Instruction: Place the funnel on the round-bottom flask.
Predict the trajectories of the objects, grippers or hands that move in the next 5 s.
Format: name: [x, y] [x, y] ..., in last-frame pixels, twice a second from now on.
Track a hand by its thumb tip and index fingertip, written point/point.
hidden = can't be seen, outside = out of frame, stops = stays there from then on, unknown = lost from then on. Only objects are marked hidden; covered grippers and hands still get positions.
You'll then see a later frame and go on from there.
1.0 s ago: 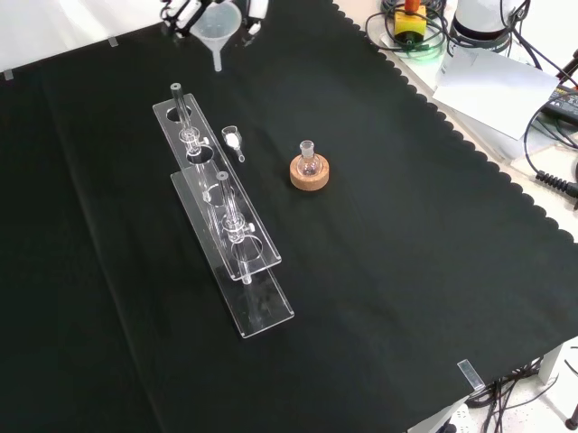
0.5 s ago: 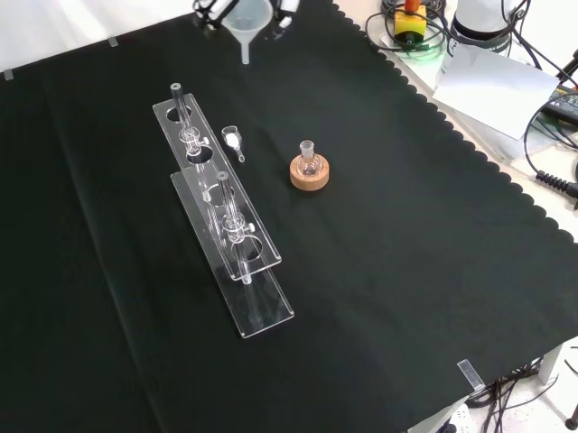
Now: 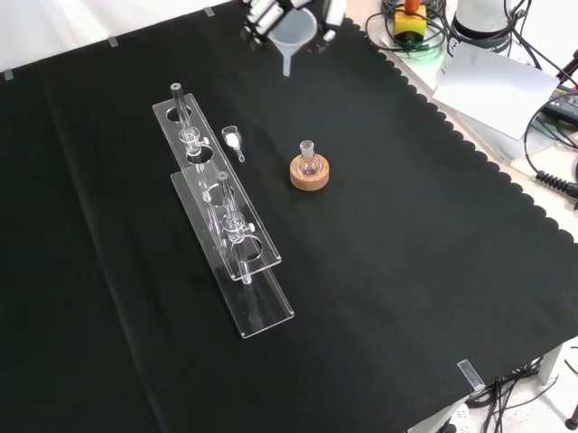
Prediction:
translucent plastic funnel: [292, 33] [318, 66] [317, 77] [315, 89] [314, 99] [310, 103] [307, 106] [305, 109] [303, 110] [304, 111] [306, 113]
white five-fingered robot hand: [316, 49]/[259, 43] [340, 81]/[286, 78] [338, 92]/[286, 89] [337, 102]/[286, 100] [335, 112]/[285, 110] [332, 115]/[282, 113] [328, 119]/[278, 116] [326, 121]/[276, 119] [324, 121]/[275, 119] [324, 123]/[276, 121] [327, 125]/[278, 125]

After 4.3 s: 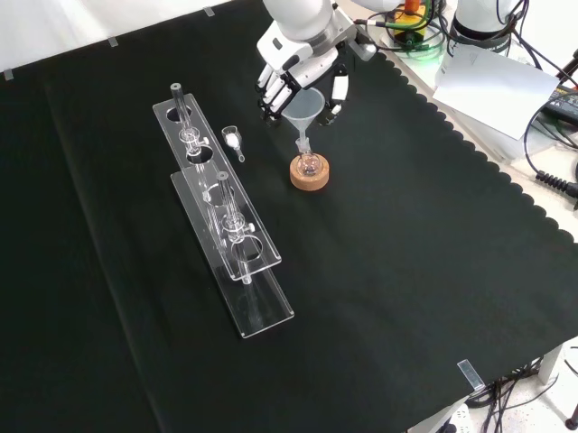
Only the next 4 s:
translucent plastic funnel: [303, 110] [305, 112] [308, 115] [311, 117] [310, 118] [309, 118] [307, 120] [305, 123] [303, 126]
white five-fingered robot hand: [323, 122]/[275, 120] [326, 124]/[277, 123] [329, 127]/[280, 127] [331, 129]/[283, 130] [331, 129]/[279, 130] [330, 128]/[276, 131] [330, 122]/[272, 122] [331, 114]/[268, 111] [332, 106]/[264, 100]

